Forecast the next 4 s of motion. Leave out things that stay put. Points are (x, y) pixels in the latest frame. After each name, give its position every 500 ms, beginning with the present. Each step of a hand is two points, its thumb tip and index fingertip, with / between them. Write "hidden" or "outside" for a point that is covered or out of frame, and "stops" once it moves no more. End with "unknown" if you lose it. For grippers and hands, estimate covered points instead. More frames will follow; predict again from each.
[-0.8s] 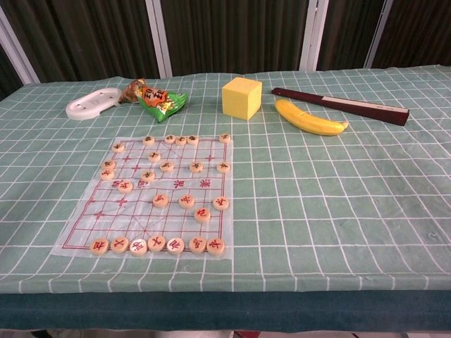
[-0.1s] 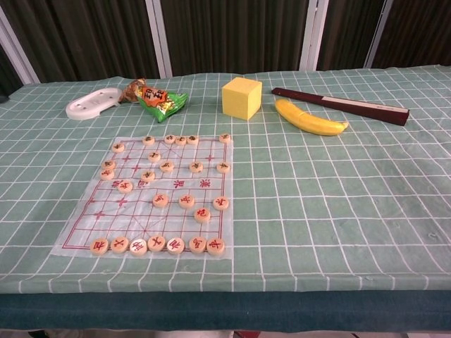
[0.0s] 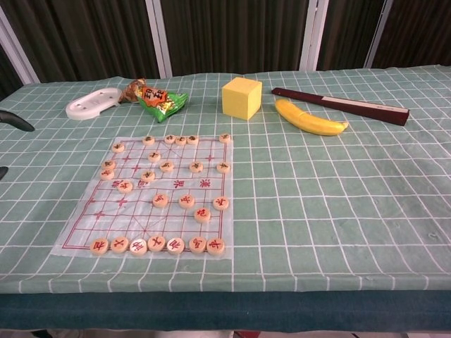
round xiangqi piece with red character: (125, 187) (125, 187) (125, 187) (125, 187) (125, 187) (125, 183) (127, 175) stops
left robot hand: (8, 168)/(34, 130) (89, 173)/(105, 149) (107, 182)/(117, 163) (119, 190)/(127, 173) (124, 194)/(129, 178) (125, 190)/(129, 176) (126, 183)/(130, 168) (129, 183)/(136, 155) (52, 173)/(68, 119)

